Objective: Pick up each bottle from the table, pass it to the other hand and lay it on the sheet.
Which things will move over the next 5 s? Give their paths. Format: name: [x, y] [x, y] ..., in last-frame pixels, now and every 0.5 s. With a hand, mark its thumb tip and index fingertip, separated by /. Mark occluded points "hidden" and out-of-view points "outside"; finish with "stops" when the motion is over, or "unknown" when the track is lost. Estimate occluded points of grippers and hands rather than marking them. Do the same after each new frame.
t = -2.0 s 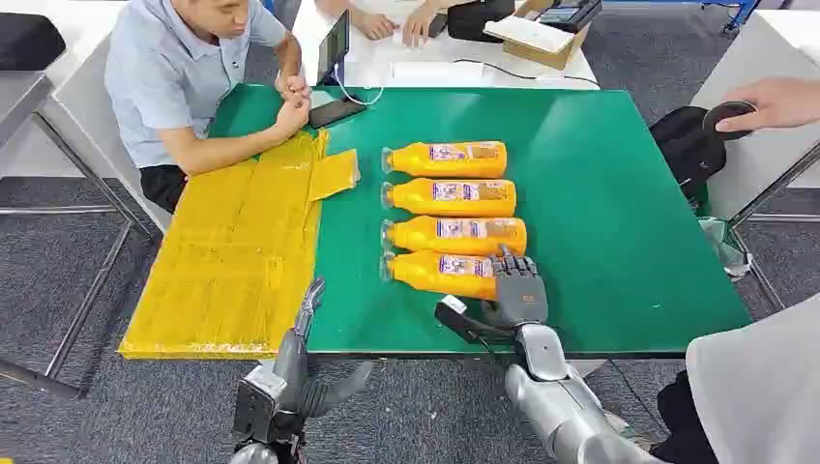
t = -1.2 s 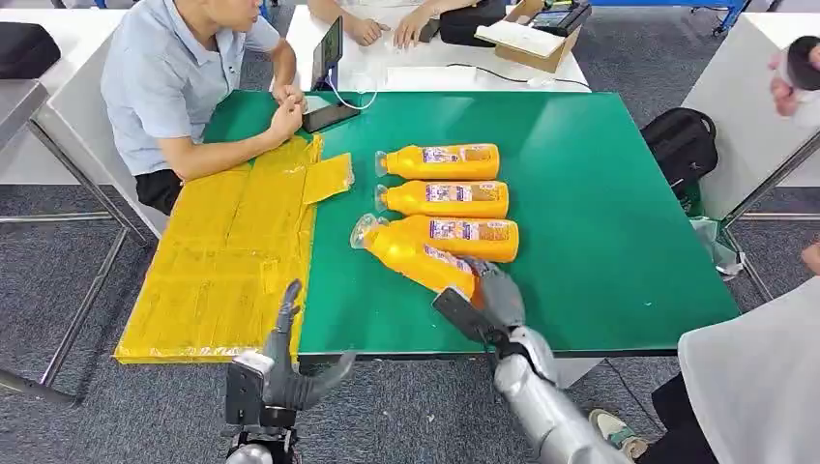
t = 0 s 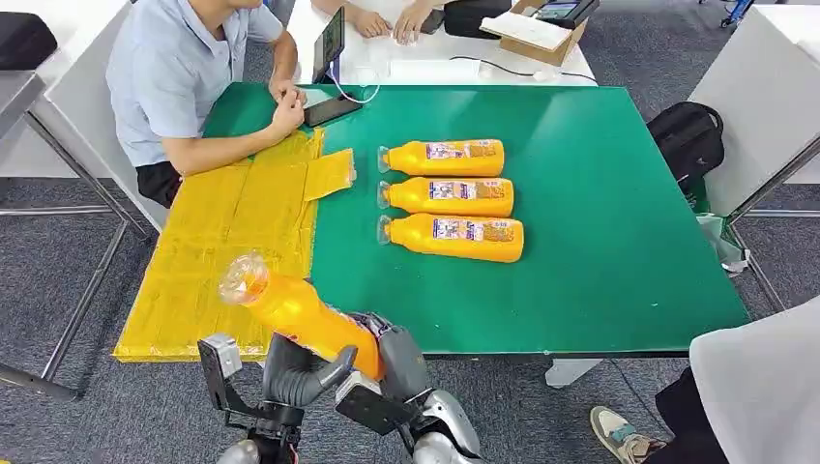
orange detergent bottle: [307, 320] [301, 323] [260, 309] [248, 286] [264, 277] [275, 278] [277, 275] [262, 259] [247, 243] [246, 145] [250, 142]
orange detergent bottle: [454, 236] [454, 236] [454, 236] [454, 236] [454, 236] [454, 236] [454, 244] [455, 264] [456, 284] [457, 285] [457, 264]
left robot hand: [352, 349]/[295, 292] [337, 337]/[282, 300] [299, 318]/[237, 302] [280, 299]/[227, 269] [296, 285]/[270, 247] [309, 285]/[282, 229] [313, 294]/[274, 220] [306, 305]/[249, 235] [300, 316]/[223, 251] [310, 319]/[237, 254] [325, 317]/[258, 249]
right robot hand: [355, 363]/[350, 315] [325, 395]/[337, 305] [323, 402]/[336, 306] [338, 393]/[351, 299] [339, 395]/[347, 310] [342, 401]/[344, 317] [366, 394]/[368, 310] [411, 359]/[425, 282] [455, 323]/[483, 255] [466, 313]/[495, 249] [466, 294]/[491, 247]
seated man's left-side hand: [290, 95]/[302, 97] [290, 95]/[302, 97] [290, 95]/[302, 97] [290, 95]/[302, 98] [294, 94]/[307, 98] [337, 139]/[348, 154] [373, 216]/[381, 241] [329, 222]/[339, 246] [286, 229]/[297, 251] [275, 129]/[287, 145] [300, 162]/[296, 176]
operator's right hand: outside outside outside outside outside outside outside outside [758, 95]/[734, 79] [726, 124]/[710, 105] [710, 141]/[697, 122]
operator's left hand with red bracelet: outside outside outside [714, 185]/[680, 196] [678, 147]/[647, 158] [705, 124]/[673, 137] outside outside outside outside outside

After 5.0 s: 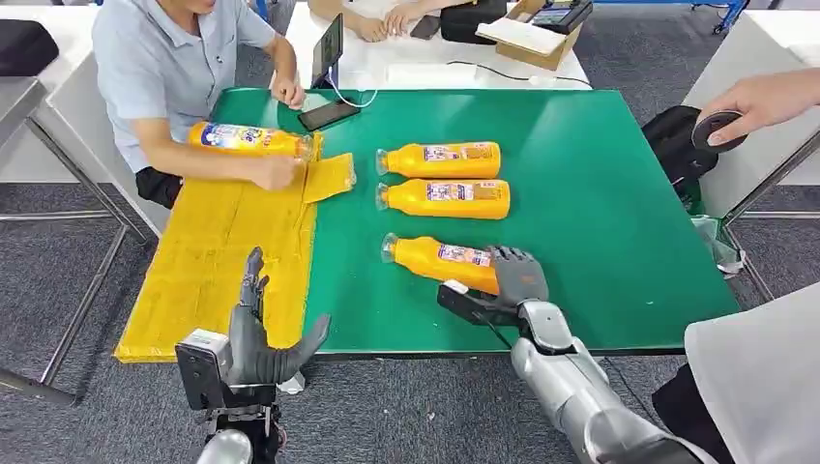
orange detergent bottle: [457, 264] [456, 256] [393, 272] [318, 304] [297, 322] [300, 323] [250, 291] [254, 287] [268, 276] [269, 275] [257, 260]
orange detergent bottle: [448, 197] [448, 197] [448, 197] [448, 197] [448, 197] [448, 197] [448, 197] [448, 197] [456, 212] [459, 255] [448, 286]
left robot hand: [325, 317]/[258, 249] [328, 317]/[263, 250] [349, 337]/[295, 273] [352, 345]/[300, 285] [337, 340]/[296, 274] [325, 327]/[272, 295] [273, 309]/[227, 266] [297, 290]/[273, 255] [316, 287]/[296, 241] [301, 291]/[254, 236] [282, 294]/[200, 249]
right robot hand: [466, 294]/[491, 247] [474, 281]/[492, 245] [421, 315]/[435, 269] [365, 356]/[363, 299] [346, 367]/[331, 311] [323, 402]/[336, 306] [374, 380]/[391, 284] [375, 374]/[376, 285] [366, 377]/[360, 294] [370, 375]/[378, 295] [407, 354]/[431, 280]
seated man's left-side hand: [300, 162]/[296, 176] [301, 181]/[296, 194] [304, 178]/[298, 190] [305, 177]/[300, 188] [306, 176]/[300, 188] [306, 176]/[300, 188] [308, 176]/[302, 187] [336, 171]/[335, 188] [391, 188]/[396, 212] [403, 240]/[406, 264] [351, 245]/[356, 267]
seated man's right-side hand: [275, 95]/[292, 105] [284, 54]/[299, 65] [285, 43]/[299, 54] [283, 33]/[299, 44] [284, 32]/[301, 42] [281, 33]/[297, 44] [256, 19]/[268, 26] [255, 45]/[270, 54] [270, 104]/[291, 114] [282, 110]/[303, 121] [279, 112]/[300, 123]
operator's right hand: [710, 141]/[697, 122] [760, 100]/[730, 105] outside outside outside outside outside outside outside outside [768, 115]/[743, 92]
operator's left hand with red bracelet: outside outside outside outside outside outside [692, 188]/[657, 199] [674, 157]/[643, 170] [698, 127]/[666, 142] outside outside

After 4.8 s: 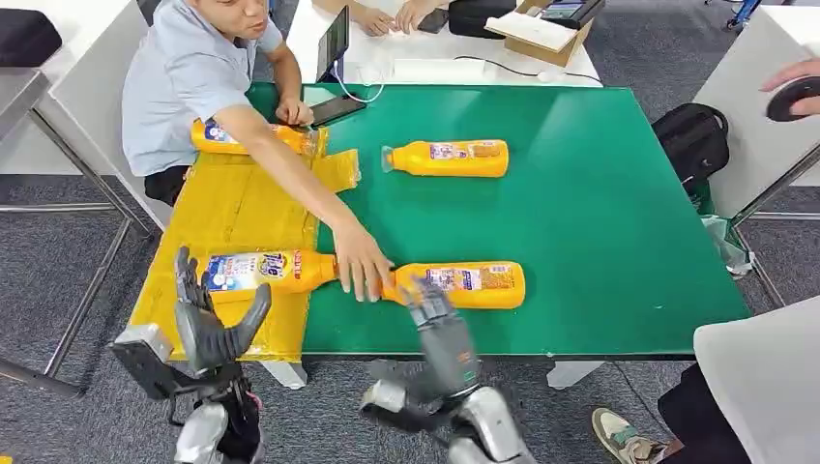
orange detergent bottle: [270, 273] [236, 240] [241, 164] stops
orange detergent bottle: [448, 285] [447, 287] [445, 279] [432, 267] [419, 255] [375, 267] [310, 295] [265, 295] [242, 281] [237, 278] [236, 286]
left robot hand: [265, 287]/[184, 249] [307, 304]/[224, 250] [342, 309]/[270, 245] [347, 321]/[287, 262] [353, 333]/[303, 279] [356, 338]/[311, 282] [358, 338]/[312, 275] [333, 327]/[281, 282] [295, 313]/[232, 291] [267, 308]/[206, 284] [242, 302]/[208, 273]
right robot hand: [373, 372]/[404, 292] [459, 327]/[473, 263] [459, 308]/[484, 241] [447, 309]/[471, 251] [436, 311]/[458, 261] [408, 325]/[420, 274] [368, 347]/[365, 288] [332, 381]/[333, 303] [329, 408]/[344, 308] [363, 405]/[383, 298] [383, 391]/[400, 288]
seated man's left-side hand: [389, 264]/[389, 288] [292, 217]/[305, 235] [283, 153]/[295, 173] [264, 184]/[271, 201] [246, 214]/[248, 230] [239, 227]/[238, 241] [239, 227]/[237, 241] [239, 226]/[236, 238] [219, 231]/[213, 244] [186, 242]/[175, 256] [178, 244]/[164, 257]
seated man's right-side hand: [279, 113]/[300, 123] [279, 111]/[300, 122] [258, 115]/[272, 124] [244, 100]/[253, 113] [230, 85]/[235, 102] [225, 57]/[226, 71] [227, 19]/[222, 27] [227, 5]/[221, 14] [221, 5]/[213, 16] [210, 6]/[197, 13] [206, 11]/[191, 18]
operator's right hand: [792, 109]/[762, 87] [733, 123]/[714, 100] [683, 149]/[668, 133] [737, 134]/[724, 120] [792, 119]/[780, 108] outside outside outside outside outside outside
operator's left hand with red bracelet: outside outside outside outside outside outside outside outside outside [713, 211]/[652, 223] [624, 193]/[590, 202]
onlooker's right-side hand: [398, 17]/[400, 31] [398, 15]/[400, 29] [396, 18]/[396, 31] [395, 18]/[396, 31] [395, 19]/[396, 32] outside outside outside [406, 4]/[410, 14] [415, 6]/[414, 18] outside

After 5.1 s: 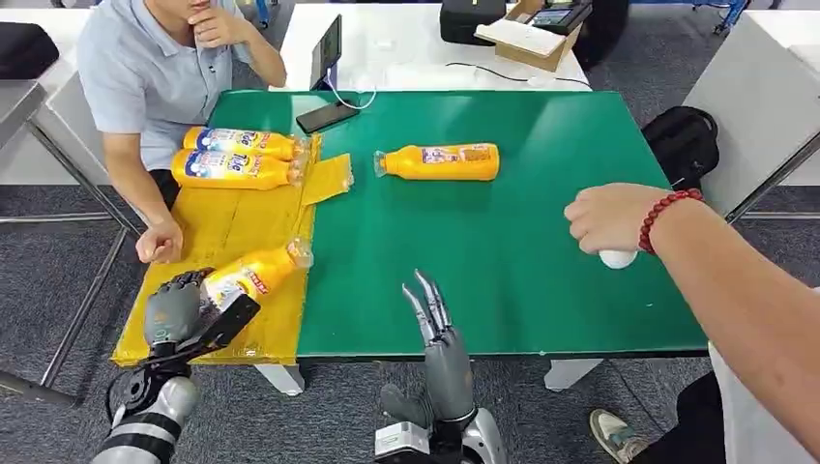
orange detergent bottle: [246, 144] [252, 151] [268, 146] [261, 147] [251, 141] stops
orange detergent bottle: [238, 169] [245, 176] [260, 169] [254, 170] [243, 167] stops
orange detergent bottle: [236, 287] [241, 285] [259, 272] [256, 274] [249, 276] [249, 276] [249, 276] [249, 276] [239, 261] [239, 225] [241, 209]
orange detergent bottle: [439, 163] [441, 169] [456, 169] [452, 167] [448, 162] [455, 162] [463, 186] [475, 246] [481, 265] [478, 264] [473, 264]
left robot hand: [237, 301]/[209, 270] [246, 294]/[218, 268] [275, 276]/[250, 242] [292, 301]/[275, 232] [252, 264]/[188, 231] [292, 294]/[218, 243] [322, 312]/[242, 249] [335, 312]/[259, 247] [351, 312]/[280, 242] [363, 312]/[296, 238] [366, 314]/[302, 239]
right robot hand: [387, 388]/[404, 286] [381, 381]/[393, 281] [407, 363]/[419, 270] [414, 360]/[424, 272] [414, 376]/[433, 286] [458, 326]/[484, 251] [484, 297]/[512, 232] [484, 300]/[505, 237] [494, 292]/[520, 230] [498, 288]/[521, 236] [497, 288]/[515, 244]
seated man's left-side hand: [177, 245]/[161, 258] [184, 246]/[170, 259] [201, 238]/[188, 251] [196, 241]/[183, 255] [183, 242]/[170, 258] [329, 189]/[323, 205] [409, 171]/[408, 189] [391, 206]/[391, 228] [284, 235]/[288, 260] [204, 241]/[204, 271] [174, 285]/[163, 311]
seated man's right-side hand: [205, 12]/[190, 19] [217, 26]/[201, 35] [236, 22]/[220, 31] [227, 22]/[211, 31] [211, 13]/[196, 23] [227, 21]/[214, 33] [238, 30]/[228, 45] [242, 40]/[235, 60] [226, 33]/[215, 52] [222, 11]/[211, 20] [224, 7]/[213, 18]
operator's right hand: outside outside outside outside outside outside [770, 74]/[741, 52] [717, 85]/[692, 66] [669, 108]/[653, 89] [662, 145]/[646, 126] [685, 143]/[665, 134]
operator's left hand with red bracelet: [606, 190]/[578, 197] [624, 201]/[594, 211] [669, 188]/[639, 199] [788, 70]/[748, 97] outside outside outside outside outside outside outside

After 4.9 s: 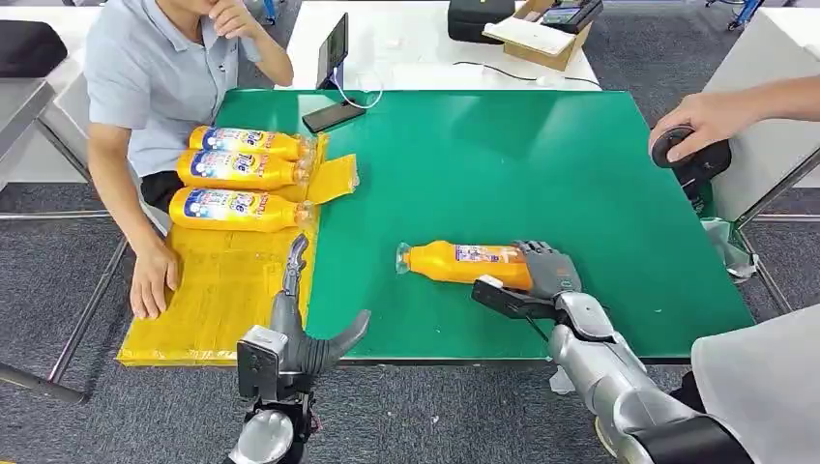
orange detergent bottle: [475, 264] [464, 264] [428, 263] [349, 303] [293, 325] [269, 321] [233, 312] [252, 301] [287, 291] [295, 283] [296, 279]
left robot hand: [368, 311]/[302, 236] [361, 322]/[301, 251] [354, 351]/[306, 288] [352, 350]/[302, 280] [341, 345]/[289, 280] [316, 331]/[260, 293] [280, 316]/[218, 300] [286, 308]/[247, 280] [314, 301]/[293, 260] [337, 306]/[312, 249] [314, 288]/[271, 236]
right robot hand: [497, 287]/[516, 242] [497, 292]/[511, 251] [446, 320]/[468, 269] [391, 354]/[394, 299] [361, 376]/[357, 314] [366, 379]/[377, 309] [416, 361]/[439, 292] [445, 339]/[465, 273] [425, 341]/[436, 274] [420, 345]/[429, 280] [425, 349]/[436, 285]
seated man's left-side hand: [174, 285]/[163, 311] [172, 287]/[163, 311] [170, 286]/[161, 310] [170, 286]/[161, 310] [170, 286]/[161, 310] [169, 285]/[161, 309] [169, 285]/[161, 309] [165, 286]/[155, 307] [151, 289]/[141, 306] [188, 155]/[186, 171] [276, 59]/[281, 73]
seated man's right-side hand: [223, 4]/[211, 14] [229, 19]/[220, 33] [223, 15]/[206, 28] [226, 7]/[213, 15] [227, 2]/[215, 7] [223, 2]/[211, 10] [217, 9]/[202, 17] [210, 15]/[191, 24] [208, 32]/[195, 47] [240, 66]/[241, 82] [253, 77]/[263, 88]
operator's right hand: [669, 156]/[651, 140] [752, 91]/[721, 109] outside outside outside outside outside outside outside outside outside
operator's left hand with red bracelet: outside outside outside outside outside outside outside [723, 197]/[688, 203] [711, 164]/[675, 173] outside outside

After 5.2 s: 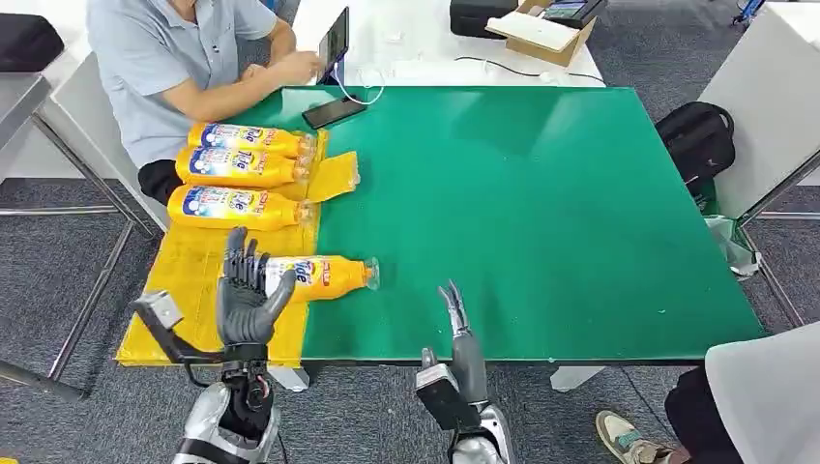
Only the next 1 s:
left robot hand: [291, 272]/[240, 229] [297, 323]/[225, 274] [322, 338]/[254, 286]
right robot hand: [428, 351]/[441, 287] [459, 338]/[477, 276] [424, 338]/[475, 274]

